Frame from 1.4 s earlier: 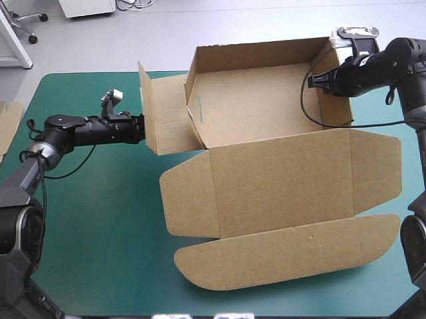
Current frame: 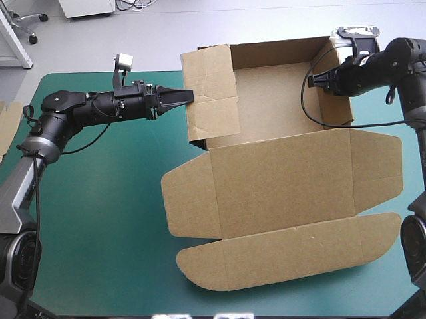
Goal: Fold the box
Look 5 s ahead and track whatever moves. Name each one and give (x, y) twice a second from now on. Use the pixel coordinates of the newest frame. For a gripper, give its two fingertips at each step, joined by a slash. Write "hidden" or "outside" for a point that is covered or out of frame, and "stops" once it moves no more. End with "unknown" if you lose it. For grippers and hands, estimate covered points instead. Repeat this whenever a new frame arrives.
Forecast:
brown cardboard box: (282, 165) (278, 162) (271, 162) (260, 167) (243, 177) (235, 186) (232, 193) (230, 195) (227, 197) (225, 198) (223, 198)
left gripper: (194, 94)/(194, 99) (203, 89)/(203, 96) (205, 91)/(204, 99) (201, 99)/(197, 105) (188, 114)/(178, 118) (180, 128)/(169, 130) (178, 140)/(168, 140) (177, 142)/(167, 142) (176, 145)/(166, 145) stops
right gripper: (324, 92)/(332, 93) (325, 91)/(333, 92) (320, 93)/(328, 95) (309, 99)/(317, 100) (292, 108)/(301, 109) (281, 118)/(289, 119) (276, 129)/(283, 129) (275, 133)/(282, 133) (274, 137)/(281, 137) (273, 140)/(280, 140) (271, 141)/(279, 141)

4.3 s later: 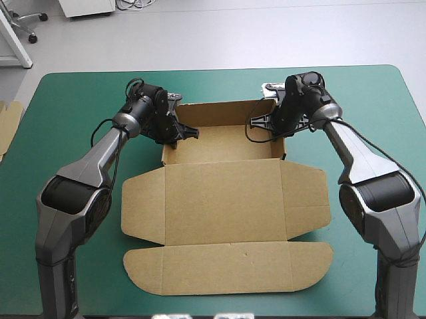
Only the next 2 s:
left gripper: (175, 147)/(166, 146) (174, 146)/(165, 146) (173, 146)/(165, 145) (177, 142)/(165, 141) (183, 134)/(164, 134)

